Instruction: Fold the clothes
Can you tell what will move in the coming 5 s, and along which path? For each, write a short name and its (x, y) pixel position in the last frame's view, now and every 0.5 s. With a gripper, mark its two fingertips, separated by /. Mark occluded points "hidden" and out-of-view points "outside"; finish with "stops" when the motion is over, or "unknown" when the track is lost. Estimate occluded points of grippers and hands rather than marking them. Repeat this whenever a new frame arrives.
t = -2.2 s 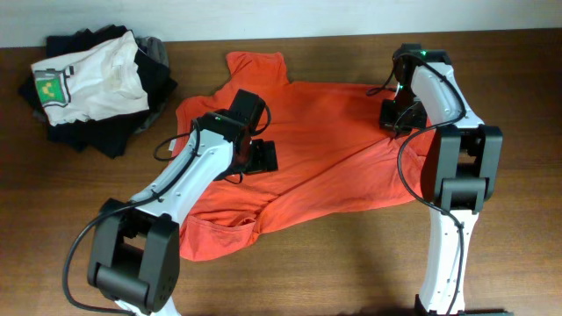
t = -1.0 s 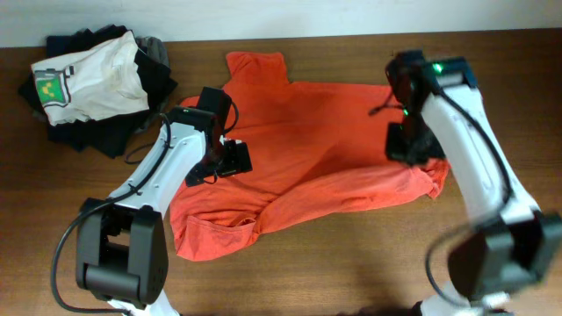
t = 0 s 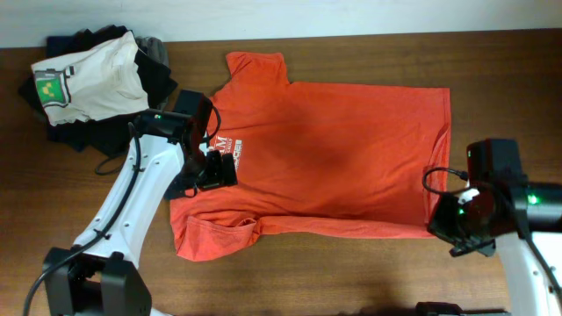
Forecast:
robot's left gripper: (186, 196)/(230, 185) (174, 201)/(221, 189) (211, 225)/(252, 216) (233, 239)/(273, 229) (233, 232)/(256, 226) (227, 235)/(227, 235) (214, 268)/(241, 263) (182, 248)/(225, 231) (188, 248)/(221, 230) (190, 241)/(195, 238) (174, 263)/(174, 263)
robot's right gripper: (442, 232)/(442, 232) (419, 223)/(447, 239) (409, 215)/(452, 240) stops

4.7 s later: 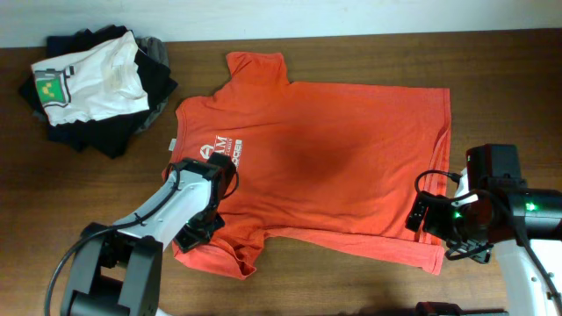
robot's left gripper: (189, 246)/(189, 246) (168, 264)/(168, 263) (157, 286)/(166, 276) (156, 268)/(191, 232) (137, 268)/(169, 233) (173, 281)/(203, 253) (180, 294)/(206, 259) (196, 276)/(198, 273) stops
robot's right gripper: (408, 220)/(453, 241) (408, 219)/(453, 241) (406, 219)/(451, 240) (400, 225)/(441, 250) (399, 224)/(441, 248) (400, 221)/(440, 246) (399, 218)/(439, 243) (415, 214)/(450, 250) (426, 231)/(450, 268) (428, 226)/(446, 254) (429, 242)/(437, 254)

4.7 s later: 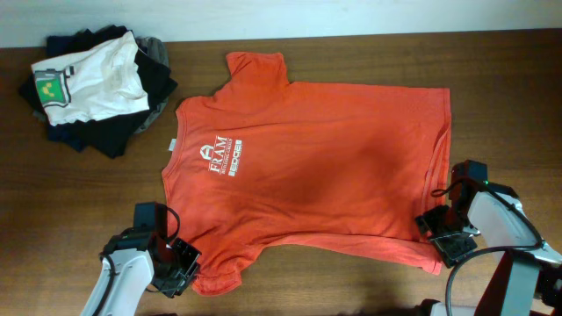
red T-shirt: (301, 173) (302, 173) (303, 172) (308, 161) (312, 150) (313, 146) (313, 144) (313, 144) (313, 144) (312, 144) (306, 150)
robot's left gripper: (196, 276)/(198, 273) (198, 274)/(198, 274) (191, 271)/(191, 271) (170, 208)/(170, 208) (189, 178)/(189, 178) (197, 156)/(197, 156) (206, 143)/(206, 143) (192, 152)/(223, 133) (212, 184)/(216, 182) (192, 181)/(192, 181) (180, 199)/(180, 199)
robot's right gripper: (424, 234)/(442, 262) (432, 248)/(433, 248) (437, 250)/(437, 251) (446, 234)/(447, 234) (450, 199)/(450, 199) (452, 184)/(453, 185) (454, 175)/(454, 176) (445, 158)/(474, 191) (402, 184)/(413, 190) (406, 201)/(406, 201) (408, 212)/(408, 212)

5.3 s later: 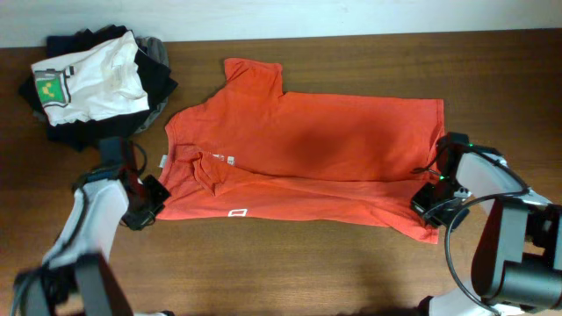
robot's left gripper: (158, 208)/(158, 208) (165, 193)/(197, 168) (198, 200)/(229, 179) (183, 224)/(216, 203) (195, 188)/(228, 167) (206, 193)/(230, 176) (212, 197)/(235, 180) (211, 197)/(233, 182) (208, 194)/(230, 179) (208, 197)/(231, 183) (209, 199)/(231, 185)
robot's right gripper: (427, 228)/(427, 228) (393, 180)/(429, 198) (373, 182)/(413, 195) stops

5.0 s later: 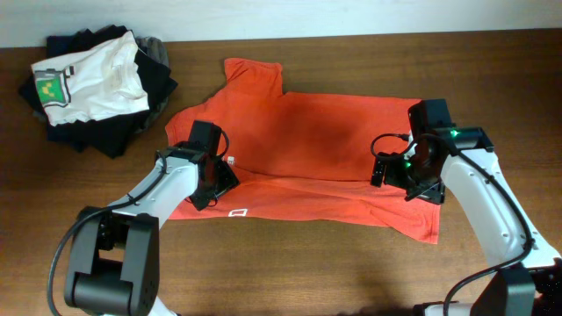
robot's left gripper: (209, 199)/(231, 185) (208, 201)/(230, 187) (207, 197)/(230, 182) (208, 195)/(230, 180) (212, 193)/(227, 184) (213, 195)/(226, 187) (219, 188)/(219, 188) (227, 152)/(227, 152) (228, 156)/(260, 140) (201, 157)/(209, 153) (199, 171)/(199, 171)

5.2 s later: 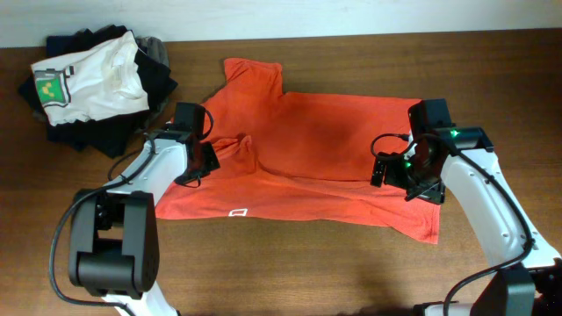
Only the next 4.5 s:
robot's left gripper: (201, 170)/(201, 170) (205, 164)/(205, 164) (209, 149)/(209, 149) (198, 141)/(203, 140) (167, 157)/(196, 143) (182, 159)/(201, 150) (192, 136)/(192, 136) (176, 139)/(207, 120) (207, 175)/(210, 174) (206, 188)/(206, 188)
robot's right gripper: (374, 182)/(415, 194) (374, 182)/(415, 194) (378, 185)/(420, 196) (379, 185)/(421, 196) (379, 185)/(421, 196) (379, 185)/(421, 196) (379, 184)/(421, 196) (379, 184)/(421, 196) (387, 200)/(390, 201) (390, 215)/(390, 216)

